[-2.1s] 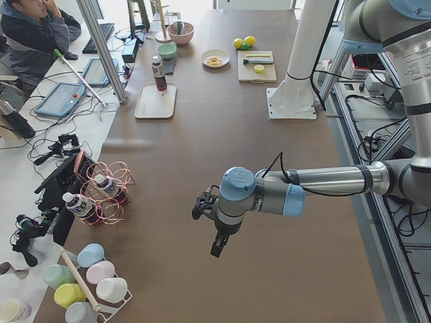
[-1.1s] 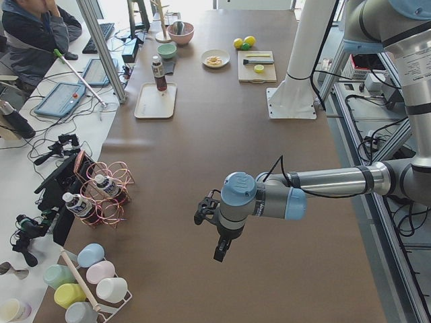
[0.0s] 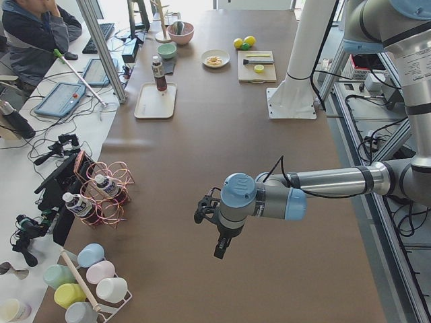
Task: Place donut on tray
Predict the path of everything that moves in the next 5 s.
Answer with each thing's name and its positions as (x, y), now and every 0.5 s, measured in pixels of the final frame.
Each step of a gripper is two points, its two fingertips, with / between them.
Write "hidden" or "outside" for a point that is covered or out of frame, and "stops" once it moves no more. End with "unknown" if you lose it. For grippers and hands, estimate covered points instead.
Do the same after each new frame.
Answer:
robot's left gripper: (220, 253)/(230, 230) (226, 238)/(233, 214) (227, 233)/(233, 209) (228, 235)/(234, 210) (228, 235)/(234, 210) (227, 235)/(233, 210) stops
robot's right gripper: outside outside outside outside outside outside outside (226, 5)/(226, 2) (222, 17)/(222, 14) (216, 34)/(217, 30) (214, 45)/(213, 41)

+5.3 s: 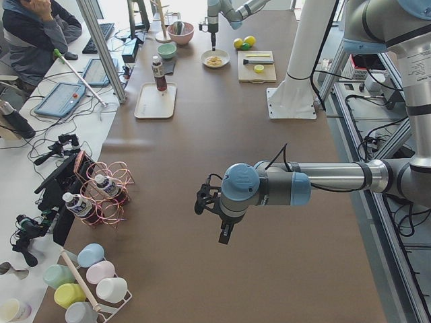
white plate: (215, 59) (215, 59) (214, 59) (214, 62) (213, 67) (212, 73) (210, 79) (209, 86) (207, 91) stops
golden twisted donut: (214, 61) (214, 61) (213, 61) (212, 64) (211, 70) (209, 75) (207, 82) (205, 89) (203, 95) stops
robot's left gripper: (224, 237)/(231, 212) (224, 237)/(231, 212) (224, 237)/(231, 212) (219, 233)/(226, 208) (203, 207)/(208, 184) (193, 159)/(195, 140) (196, 125)/(197, 109) (202, 113)/(202, 99) (207, 109)/(207, 97) (209, 109)/(208, 99) (209, 106)/(209, 100)
robot's right gripper: (213, 49)/(213, 44) (213, 52)/(212, 48) (212, 51)/(212, 50) (211, 49)/(211, 49) (212, 53)/(212, 53) (214, 65)/(214, 65) (213, 75)/(213, 75) (215, 79)/(215, 79) (213, 81)/(213, 81) stops

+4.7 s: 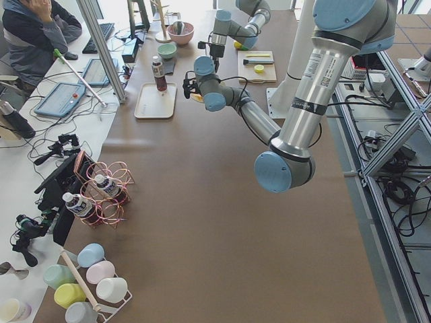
white plate: (205, 94) (205, 93) (205, 93) (199, 93) (182, 97) (165, 101) (161, 102) (157, 102) stops
golden twisted donut: (201, 97) (200, 96) (200, 96) (195, 97) (179, 100) (163, 104) (159, 105) (155, 106) stops
robot's left gripper: (209, 109)/(208, 99) (209, 105)/(209, 102) (209, 103)/(209, 102) (207, 104)/(207, 104) (193, 105)/(192, 105) (173, 112)/(173, 111) (163, 114)/(163, 114) (161, 114)/(161, 114) (162, 115)/(160, 109) (163, 119)/(159, 105) (173, 136)/(176, 121)
robot's right gripper: (211, 82)/(212, 81) (211, 80)/(211, 80) (210, 80)/(211, 80) (209, 76)/(212, 75) (211, 62)/(216, 60) (217, 49)/(220, 46) (225, 37)/(226, 34) (228, 31)/(229, 29) (228, 30)/(228, 28) (226, 27)/(226, 25) (222, 21)/(222, 18)

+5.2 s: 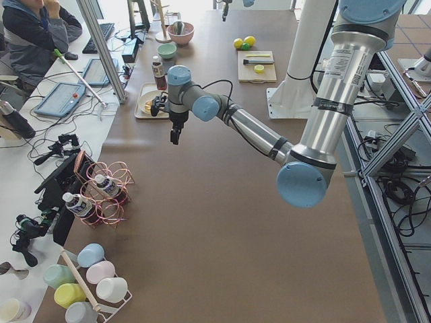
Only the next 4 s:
robot's left gripper: (176, 145)/(181, 130) (179, 176)/(190, 160) (198, 204)/(208, 185) (207, 208)/(215, 187) (210, 212)/(217, 190) (212, 221)/(218, 198) (214, 225)/(220, 202) (219, 231)/(223, 207) (217, 228)/(222, 204)
robot's right gripper: (223, 18)/(222, 15) (224, 13)/(223, 9) (223, 11)/(222, 7) (219, 8)/(218, 3) (218, 1)/outside stops

